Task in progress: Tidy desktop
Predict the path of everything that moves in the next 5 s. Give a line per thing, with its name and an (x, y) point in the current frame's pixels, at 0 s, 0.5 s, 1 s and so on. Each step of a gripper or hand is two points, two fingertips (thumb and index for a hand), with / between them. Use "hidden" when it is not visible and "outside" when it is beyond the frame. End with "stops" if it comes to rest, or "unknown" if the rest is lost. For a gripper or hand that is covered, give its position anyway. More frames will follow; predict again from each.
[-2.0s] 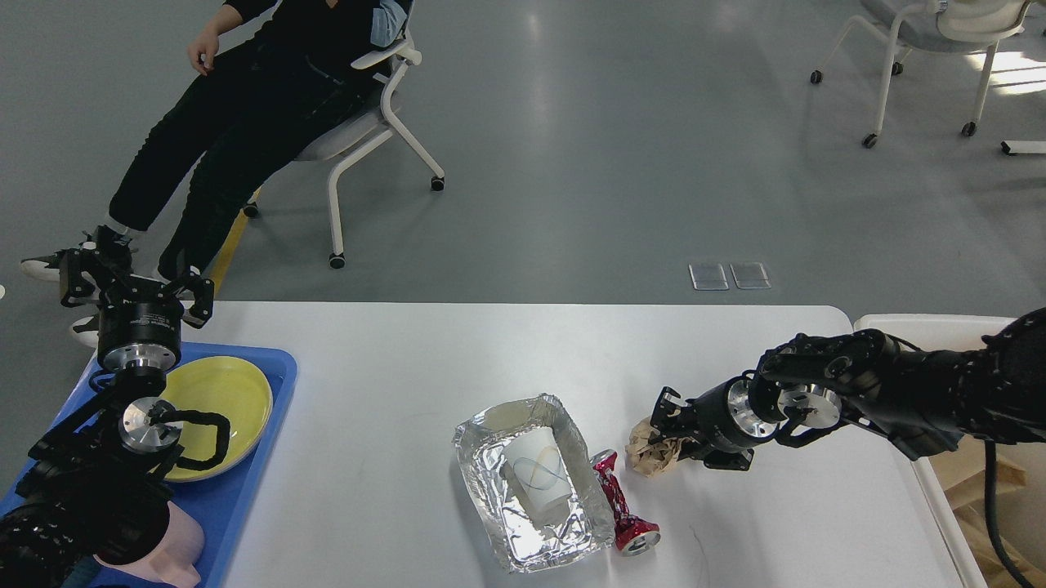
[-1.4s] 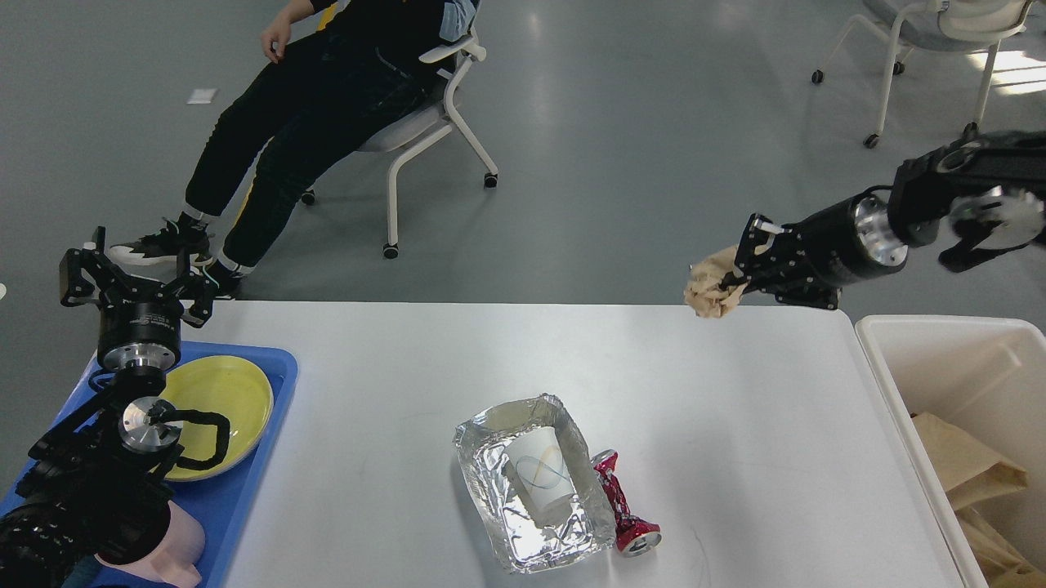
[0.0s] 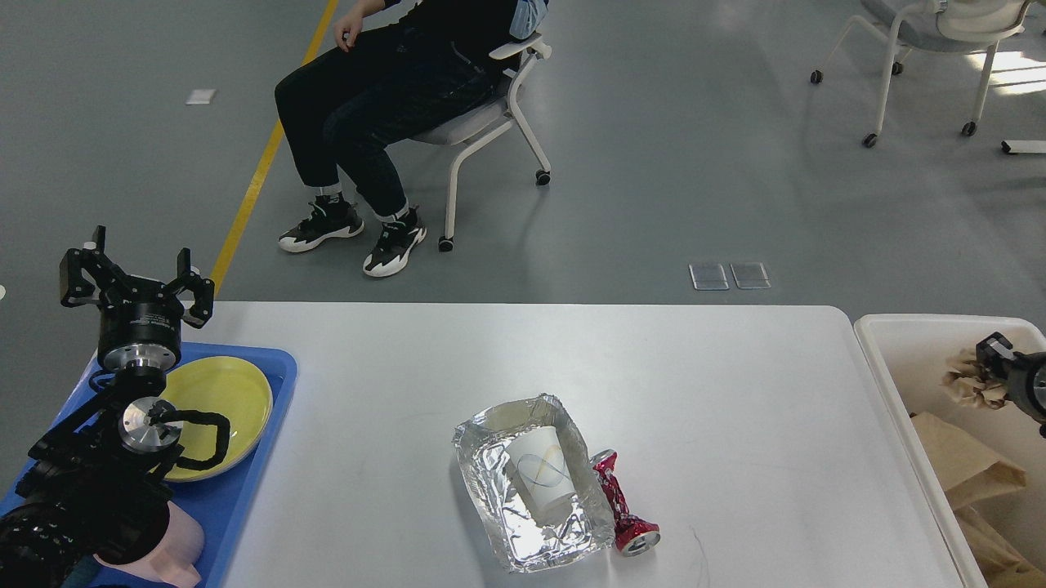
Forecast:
aluminum foil tray: (531, 483) (531, 483) (531, 483) (531, 483) (531, 483) (531, 483) (531, 483) (531, 483) (531, 482) (531, 465) (513, 442)
white paper cup: (538, 470) (538, 470) (538, 470) (538, 470) (538, 470) (538, 470) (538, 470) (539, 471) (542, 471) (542, 458) (485, 448)
hand on the left: (353, 44)/(345, 51) (378, 48)/(372, 56) (407, 52)/(402, 61) (427, 56)/(420, 65) (440, 57)/(435, 65) outside outside outside outside outside outside
robot's right gripper: (976, 353)/(1029, 406) (915, 278)/(971, 323) (743, 217)/(811, 246) (644, 185)/(724, 211) (571, 287)/(645, 291) (540, 386)/(599, 357) (556, 435)/(606, 412) (575, 440)/(602, 430) (584, 447)/(590, 444) (577, 420)/(577, 420) (559, 396)/(559, 396)

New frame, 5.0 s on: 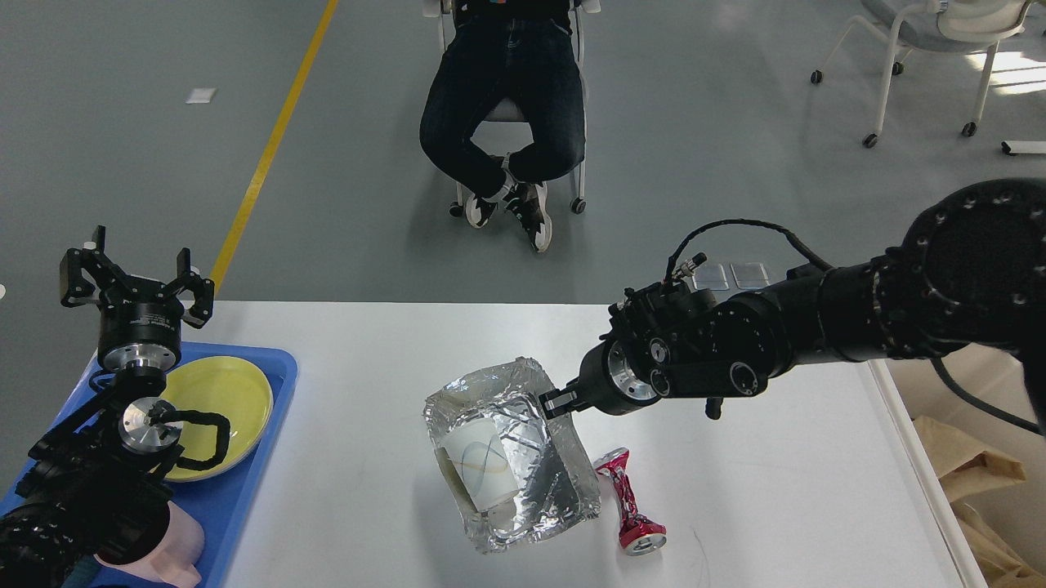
aluminum foil tray: (510, 456) (555, 302) (667, 230) (875, 263) (983, 368) (989, 489) (990, 512) stops
white paper cup: (482, 462) (533, 302) (681, 242) (886, 287) (995, 379) hidden hidden hidden hidden hidden hidden
robot's right gripper: (557, 400)/(557, 400) (601, 259)/(601, 259) (743, 193)/(743, 193) (957, 276)/(957, 276) outside outside (899, 214)/(946, 261) (705, 205)/(767, 232) (586, 248)/(671, 261) (563, 420)/(633, 427) (588, 474)/(646, 476)

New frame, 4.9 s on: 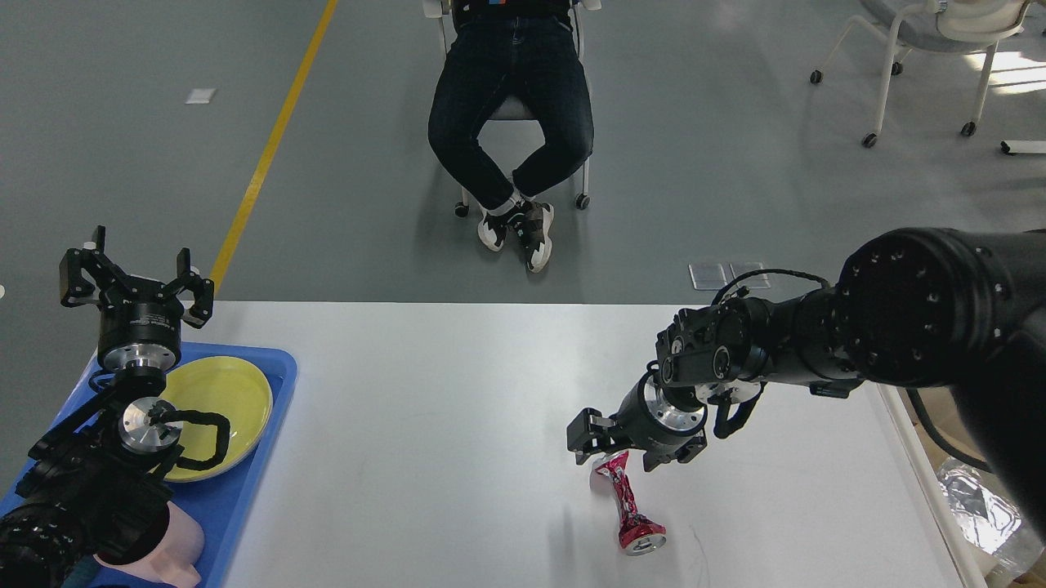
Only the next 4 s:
crushed red can: (629, 503) (629, 503) (633, 503) (647, 438) (692, 280) (830, 194) (997, 317) (964, 433) (935, 413)
hand on the left: outside outside outside outside outside outside outside (510, 8)/(508, 21) (524, 46)/(526, 63)
hand on the right: outside outside outside outside outside outside outside (517, 3)/(518, 13) (534, 41)/(531, 53)
robot's right gripper: (584, 466)/(643, 470) (597, 490)/(648, 484) (612, 478)/(631, 476) (636, 442)/(636, 442) (683, 227)/(683, 227) (852, 165)/(852, 165) (1043, 297)/outside outside (1004, 244)/outside

